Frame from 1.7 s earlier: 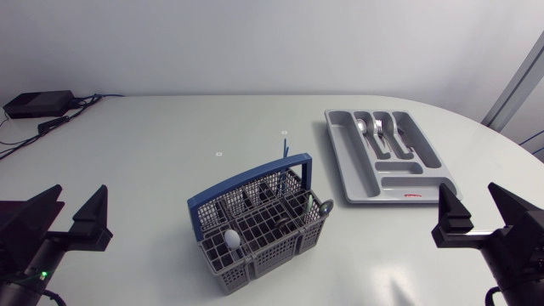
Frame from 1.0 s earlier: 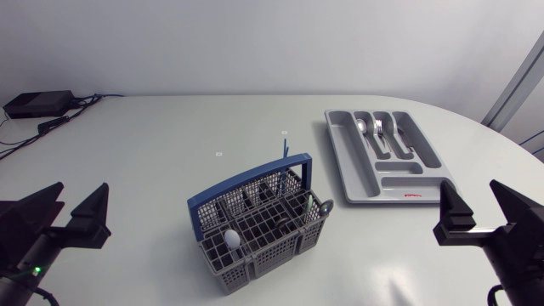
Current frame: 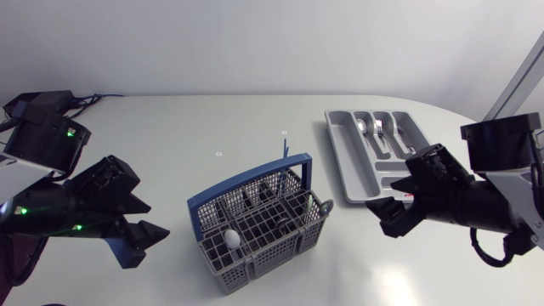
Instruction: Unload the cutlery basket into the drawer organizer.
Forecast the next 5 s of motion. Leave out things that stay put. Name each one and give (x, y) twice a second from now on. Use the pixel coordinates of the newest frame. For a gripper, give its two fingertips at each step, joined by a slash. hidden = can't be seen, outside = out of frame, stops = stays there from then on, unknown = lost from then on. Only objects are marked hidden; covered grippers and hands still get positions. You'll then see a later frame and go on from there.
gray cutlery basket with blue handle: (258, 225) (255, 223) (252, 220) (255, 204) (258, 187) (257, 181) (257, 181) (259, 181) stops
white plastic spoon: (235, 249) (232, 246) (229, 242) (227, 219) (228, 195) (228, 190) (228, 190) (230, 189) stops
small metal spoon: (283, 231) (280, 229) (276, 227) (272, 212) (268, 196) (268, 190) (268, 190) (270, 189) stops
robot's left gripper: (151, 217)/(169, 243) (176, 240)/(182, 262) (187, 228)/(194, 245) (194, 204)/(202, 218) (199, 183)/(208, 196) (199, 181)/(208, 193) (172, 161)/(190, 184) (179, 172)/(197, 200) (191, 177)/(208, 203) (176, 162)/(195, 188) (168, 182)/(188, 212)
robot's right gripper: (364, 207)/(391, 189) (330, 229)/(344, 214) (321, 218)/(335, 203) (318, 211)/(332, 197) (312, 206)/(327, 193) (310, 196)/(325, 184) (330, 187)/(359, 164) (329, 200)/(358, 174) (319, 210)/(347, 183) (315, 205)/(345, 174) (258, 193)/(288, 169)

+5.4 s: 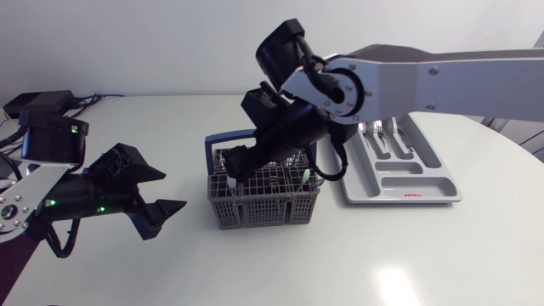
robot's left gripper: (167, 182)/(188, 212) (165, 183)/(187, 213) (166, 188)/(187, 218) (166, 186)/(188, 216) (167, 186)/(188, 215) (168, 185)/(189, 215) (169, 185)/(190, 214) (169, 188)/(190, 218) (171, 188)/(192, 218) (175, 191)/(195, 221) (177, 191)/(197, 222)
robot's right gripper: (226, 177)/(257, 161) (217, 182)/(242, 172) (215, 188)/(237, 178) (216, 182)/(237, 172) (219, 178)/(238, 170) (226, 183)/(237, 178) (229, 178)/(232, 177) (228, 172)/(230, 171) (235, 173)/(237, 173) (233, 175)/(235, 174) (227, 180)/(236, 173)

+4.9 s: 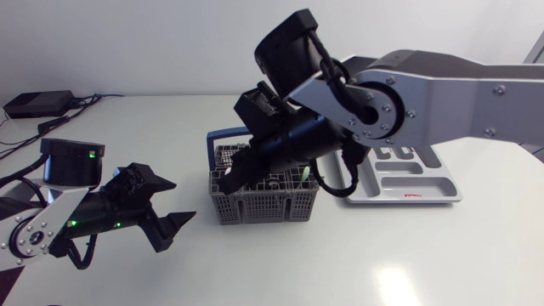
gray cutlery basket with blue handle: (264, 177) (265, 176) (269, 175) (275, 174) stops
white plastic spoon: (233, 184) (234, 184) (238, 183) (244, 182) (244, 182) (245, 181) (245, 181) (242, 175) (236, 164) (246, 172) (260, 185)
small metal spoon: (273, 187) (274, 187) (278, 186) stops
robot's left gripper: (177, 191)/(197, 222) (196, 161)/(219, 187) (219, 165)/(236, 179) (225, 169)/(241, 181) (234, 175)/(249, 186) (242, 178)/(247, 181) (246, 181)/(247, 181) (243, 173)/(244, 174) (239, 161)/(239, 161) (228, 145)/(228, 145) (252, 192)/(252, 192)
robot's right gripper: (231, 176)/(237, 172) (254, 185)/(265, 174) (299, 170)/(314, 158) (309, 171)/(323, 159) (317, 171)/(332, 159) (324, 172)/(339, 160) (330, 175)/(345, 163) (332, 177)/(346, 165) (334, 173)/(349, 160) (329, 183)/(339, 162) (303, 214)/(307, 187)

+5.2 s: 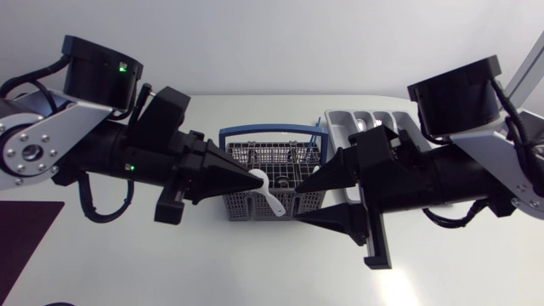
white plastic spoon: (266, 190) (277, 189) (282, 191) (293, 189) (356, 181) (419, 175) (422, 182) (413, 184) (411, 194) stops
robot's left gripper: (262, 192)/(262, 192) (274, 187)/(274, 188) (279, 190)/(279, 190) (271, 164)/(272, 174) (254, 132)/(270, 157) (266, 160)/(282, 193) (268, 169)/(283, 203) (268, 177)/(283, 213) (268, 181)/(282, 217) (274, 174)/(282, 213) (280, 176)/(284, 205)
robot's right gripper: (293, 221)/(295, 192) (284, 218)/(284, 194) (280, 211)/(280, 205) (285, 206)/(285, 206) (365, 178)/(365, 178) (415, 176)/(415, 176) (427, 182)/(427, 182) (417, 180)/(417, 178) (420, 201)/(422, 176) (413, 191)/(424, 158) (413, 188)/(427, 153)

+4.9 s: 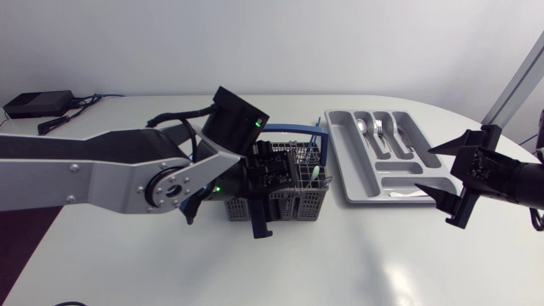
robot's left gripper: (280, 175)/(285, 207) (278, 184)/(279, 190) (279, 183)/(280, 189) (286, 179)/(285, 195) (282, 182)/(278, 197) (283, 183)/(281, 190) (283, 182)/(283, 183) (278, 170)/(278, 171) (278, 160)/(278, 161) (285, 138)/(285, 138) (307, 108)/(307, 108)
robot's right gripper: (413, 188)/(427, 153) (415, 186)/(431, 149) (413, 190)/(430, 152) (414, 191)/(429, 154) (416, 192)/(432, 155) (417, 192)/(433, 155) (417, 192)/(433, 155) (417, 194)/(434, 157) (416, 199)/(434, 158) (414, 201)/(433, 160) (383, 172)/(413, 132)

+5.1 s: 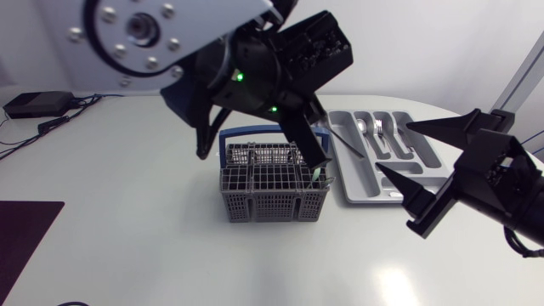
small metal spoon: (337, 135) (344, 143) (346, 145) (347, 147) (347, 148) (365, 153) (401, 170) (419, 176) (417, 174) (411, 185) (407, 194)
robot's left gripper: (316, 121)/(316, 121) (318, 132)/(318, 133) (319, 137)/(320, 138) (320, 138)/(320, 138) (319, 140)/(319, 140) (297, 111)/(327, 127) (283, 122)/(315, 147) (297, 152)/(324, 177) (304, 165)/(330, 188) (307, 167)/(333, 189) (303, 175)/(324, 194)
robot's right gripper: (373, 167)/(405, 127) (349, 161)/(370, 133) (339, 160)/(353, 141) (338, 149)/(343, 141) (336, 150)/(337, 148) (342, 157)/(343, 156) (402, 178)/(402, 178) (421, 175)/(421, 175) (413, 182)/(413, 182) (414, 184)/(413, 177) (412, 199)/(412, 175)

